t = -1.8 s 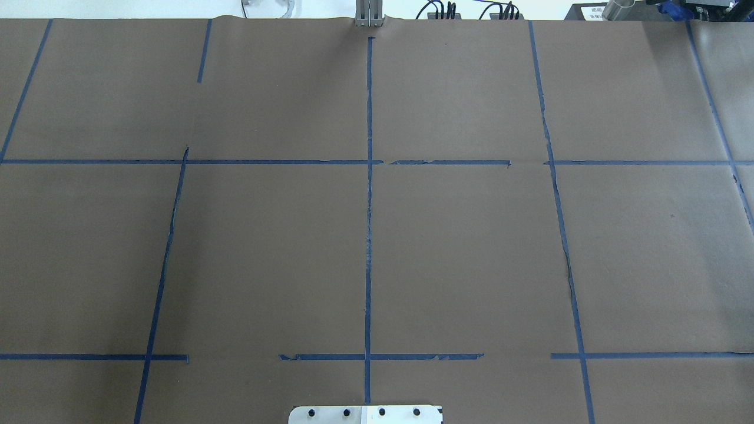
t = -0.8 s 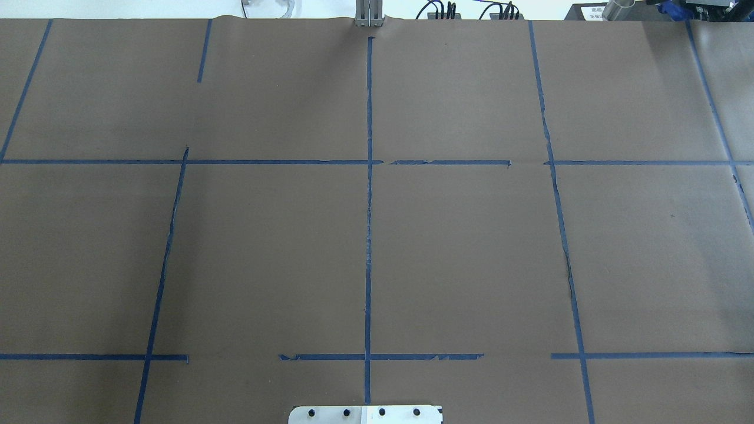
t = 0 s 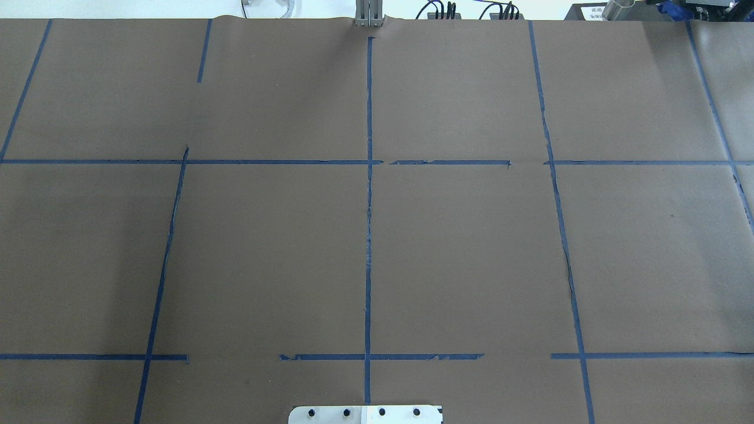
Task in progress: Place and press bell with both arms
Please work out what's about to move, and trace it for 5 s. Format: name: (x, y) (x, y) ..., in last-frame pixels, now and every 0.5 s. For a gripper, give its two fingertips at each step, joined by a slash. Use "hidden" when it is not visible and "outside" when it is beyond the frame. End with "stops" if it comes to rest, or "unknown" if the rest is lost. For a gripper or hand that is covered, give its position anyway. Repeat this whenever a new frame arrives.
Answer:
robot's left gripper: outside outside outside outside outside outside outside outside outside outside (69, 286)/(91, 287)

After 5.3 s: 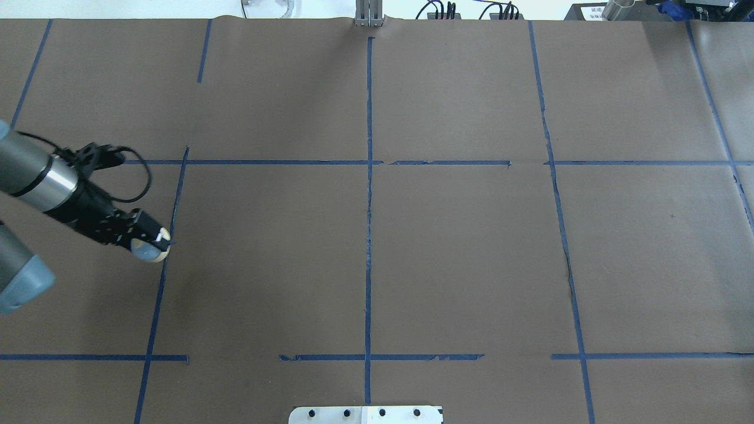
light blue bell: (150, 245) (275, 213) (361, 188) (373, 195) stops
robot's left gripper: (146, 251)/(170, 249) (278, 218)/(307, 214) (349, 195)/(378, 190) (360, 202)/(389, 196) (360, 202)/(390, 196) (356, 197)/(397, 189) (361, 162)/(406, 148) (278, 150)/(323, 131) (138, 148)/(183, 135) (15, 155)/(62, 155) outside/(15, 172)
robot's right gripper: outside outside outside outside outside outside outside (651, 129)/(690, 131) (497, 120)/(540, 132) (391, 141)/(428, 155) (379, 164)/(388, 168)

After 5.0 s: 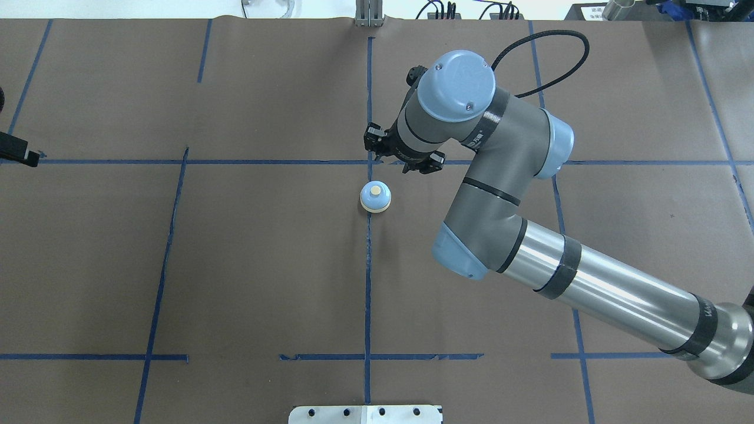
robot's left gripper: outside/(16, 172) outside outside outside outside outside outside outside outside outside outside
robot's right gripper: (379, 164)/(389, 168) (379, 180)/(379, 180) (381, 188)/(381, 188) (380, 189)/(380, 189) (384, 175)/(384, 175) (447, 163)/(447, 163) (580, 153)/(580, 153) (742, 154)/(749, 154) outside outside outside

